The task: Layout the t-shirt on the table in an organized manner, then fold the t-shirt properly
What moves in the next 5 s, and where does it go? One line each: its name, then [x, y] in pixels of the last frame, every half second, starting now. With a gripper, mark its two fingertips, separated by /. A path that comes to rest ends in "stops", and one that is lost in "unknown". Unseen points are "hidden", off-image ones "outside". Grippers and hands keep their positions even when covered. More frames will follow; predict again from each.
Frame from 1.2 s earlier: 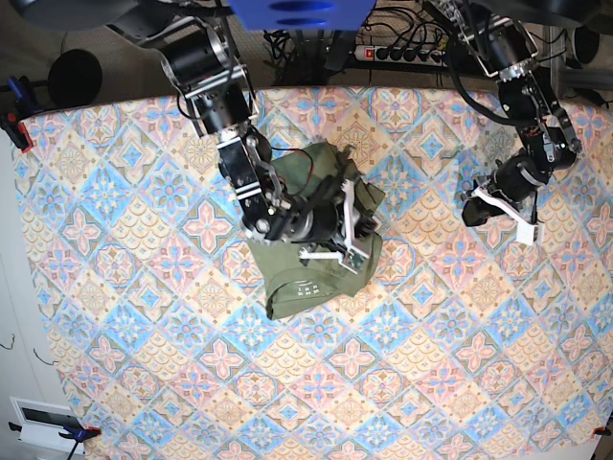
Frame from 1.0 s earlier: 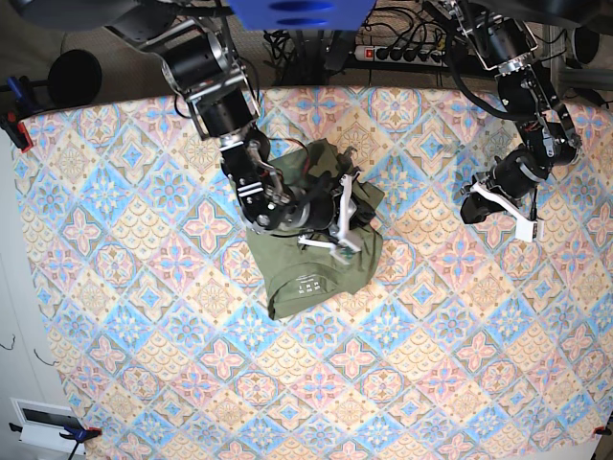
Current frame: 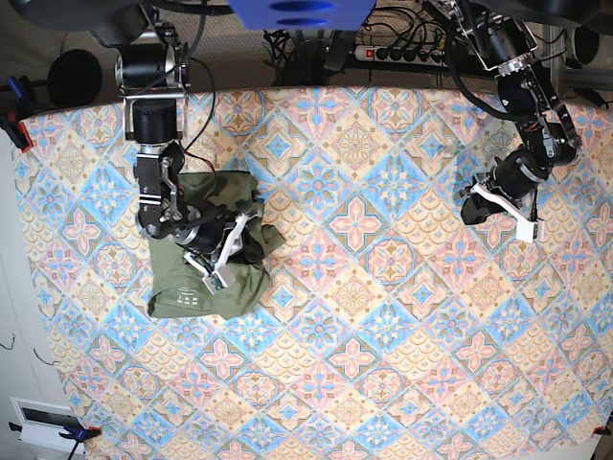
robot's left gripper: [463, 212]/[462, 213] [463, 212]/[462, 212] [463, 213]/[462, 213] [462, 212]/[462, 212] [462, 213]/[461, 213] [462, 212]/[462, 212] [476, 183]/[475, 183] [508, 122]/[507, 122] [507, 35]/[507, 35] [439, 14]/[439, 14] [398, 28]/[398, 28]
robot's right gripper: [255, 244]/[252, 246] [240, 258]/[237, 260] [242, 203]/[239, 205] [246, 190]/[243, 192] [221, 194]/[218, 196] [218, 194]/[215, 196] [203, 172]/[199, 175] [158, 116]/[157, 116] [139, 49]/[138, 49] [185, 8]/[185, 8] [209, 19]/[209, 19]

